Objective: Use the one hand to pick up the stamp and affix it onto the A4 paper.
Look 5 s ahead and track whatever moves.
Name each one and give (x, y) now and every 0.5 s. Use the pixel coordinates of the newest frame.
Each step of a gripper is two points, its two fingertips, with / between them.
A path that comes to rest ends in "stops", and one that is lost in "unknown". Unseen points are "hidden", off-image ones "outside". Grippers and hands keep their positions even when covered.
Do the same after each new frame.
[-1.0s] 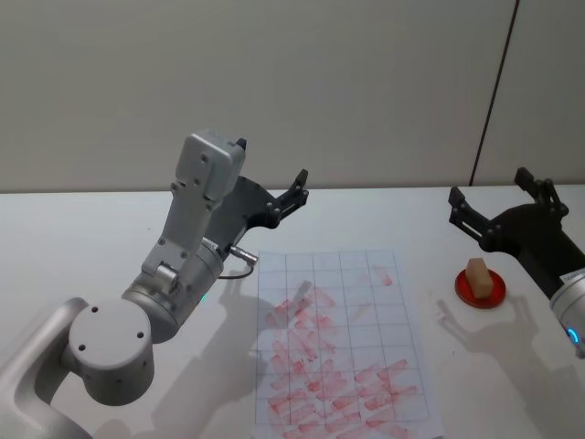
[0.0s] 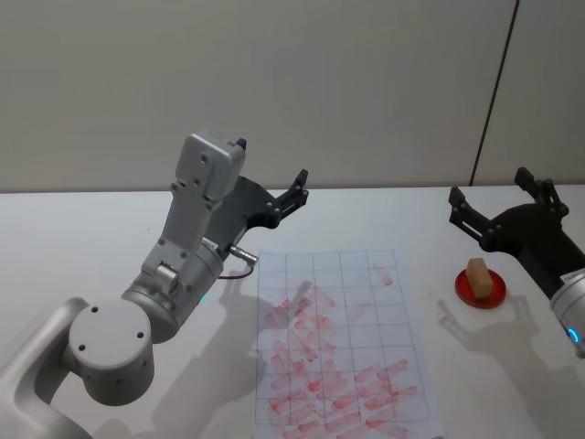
wooden stamp: (479, 278) (479, 278) (479, 278) (479, 278) (479, 278) (479, 278) (478, 279) (477, 280) (464, 269) (447, 255) (430, 241)
robot's right gripper: (449, 197)/(511, 177) (444, 203)/(505, 186) (452, 213)/(514, 202) (456, 237)/(515, 229) (448, 261)/(505, 253) (451, 274)/(496, 269) (463, 276)/(482, 274) (466, 279)/(478, 278) (462, 278)/(475, 277) (455, 240)/(468, 238) (424, 234)/(437, 230)

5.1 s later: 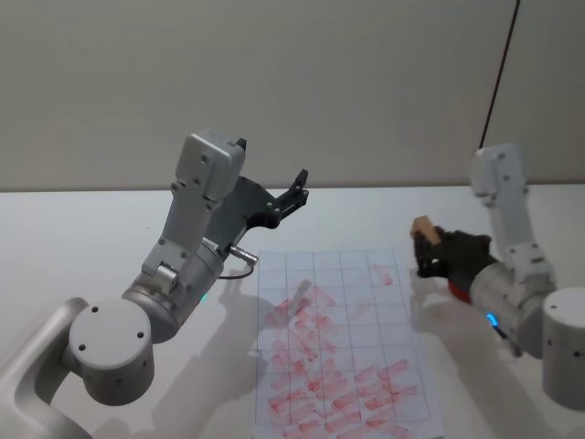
wooden stamp: (427, 238) (403, 253) (379, 269) (359, 282) (356, 270) (373, 234) (417, 222) (455, 241) (470, 262) (475, 276) (474, 277)
robot's right gripper: (414, 239)/(427, 235) (372, 267)/(383, 262) (354, 283)/(365, 279) (349, 288)/(360, 284) (346, 283)/(357, 278) (356, 227)/(368, 223) (406, 217)/(419, 213) (448, 241)/(461, 238) (461, 266)/(474, 263) (455, 268)/(493, 261) (460, 240)/(518, 227)

